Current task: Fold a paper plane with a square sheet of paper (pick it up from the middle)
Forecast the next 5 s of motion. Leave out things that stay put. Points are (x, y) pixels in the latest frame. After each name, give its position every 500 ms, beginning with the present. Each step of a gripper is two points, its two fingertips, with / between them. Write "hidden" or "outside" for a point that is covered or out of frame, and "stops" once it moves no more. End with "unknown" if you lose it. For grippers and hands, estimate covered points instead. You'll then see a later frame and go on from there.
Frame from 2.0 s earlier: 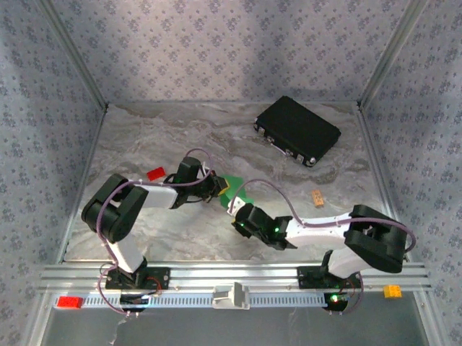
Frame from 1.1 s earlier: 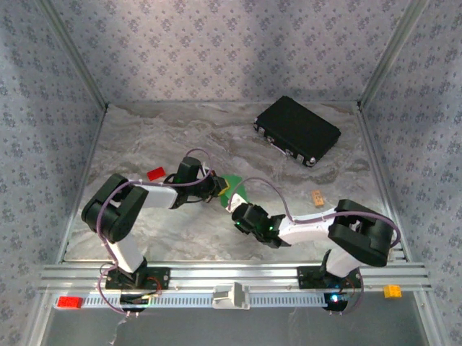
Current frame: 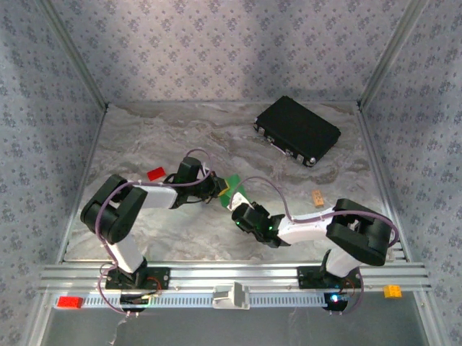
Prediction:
robot's left gripper: (229, 188)/(229, 188) (229, 188)/(229, 188) (226, 190)/(230, 185) (219, 186)/(226, 179) (218, 187)/(225, 180) (222, 184)/(222, 184) (230, 187)/(230, 187) (232, 189)/(232, 189) stops

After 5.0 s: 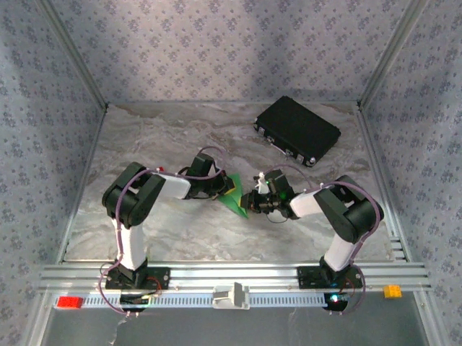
robot's right gripper: (239, 204)/(240, 205) (241, 209)/(243, 209) (243, 211)/(245, 212) (245, 214)/(246, 214) (246, 218)/(248, 218) (240, 200)/(246, 202) (240, 202)/(242, 203) (242, 208)/(243, 209) (243, 210)/(245, 211) (246, 213)/(246, 213) (247, 216)/(247, 216)

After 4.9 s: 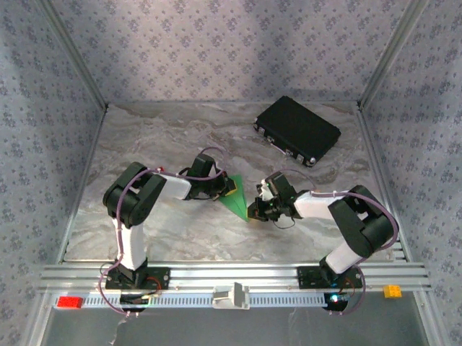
robot's right gripper: (247, 216)/(248, 216) (248, 218)/(248, 218) (248, 219)/(248, 220) (250, 223)/(252, 223) (239, 200)/(239, 200) (235, 204)/(235, 204) (238, 210)/(238, 210) (246, 220)/(246, 220) (244, 213)/(245, 213) (234, 197)/(234, 197) (238, 202)/(239, 202)

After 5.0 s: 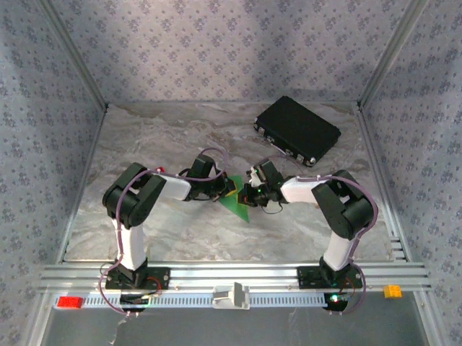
robot's left gripper: (236, 189)/(236, 189) (236, 193)/(236, 193) (234, 191)/(234, 191) (220, 177)/(220, 177) (224, 172)/(224, 172) (229, 188)/(229, 187) (222, 181)/(222, 181) (225, 174)/(225, 174) (232, 190)/(232, 190) stops

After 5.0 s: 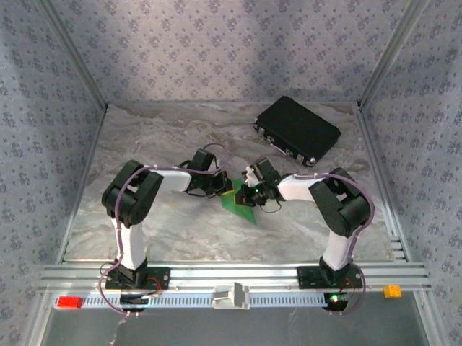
robot's right gripper: (236, 203)/(236, 203) (247, 217)/(248, 217) (254, 224)/(255, 224) (256, 223)/(260, 224) (256, 220)/(261, 223) (255, 221)/(260, 223) (253, 219)/(258, 222) (253, 219)/(259, 223) (253, 219)/(258, 222) (251, 216)/(256, 220) (249, 209)/(252, 211)

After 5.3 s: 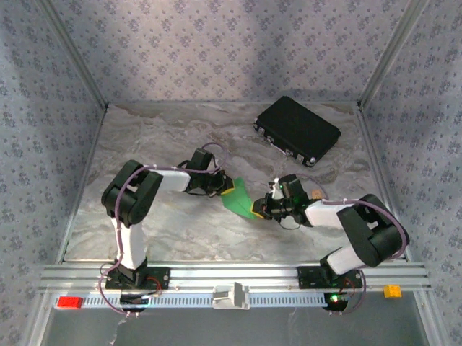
green folded paper: (238, 198) (256, 171) (265, 169) (258, 178) (252, 188) (245, 198) stops
robot's left gripper: (232, 189)/(233, 188) (220, 168)/(227, 164) (195, 171)/(204, 166) (183, 173)/(192, 167) (198, 179)/(201, 177) (205, 182)/(208, 181) (226, 184)/(226, 184) (240, 185)/(240, 185) (240, 189)/(240, 189) stops
robot's right gripper: (251, 210)/(251, 210) (266, 189)/(266, 189) (274, 193)/(274, 193) (242, 212)/(251, 205) (252, 204)/(254, 204) (246, 209)/(248, 210) (244, 196)/(248, 199) (262, 194)/(266, 197) (257, 190)/(262, 193) stops

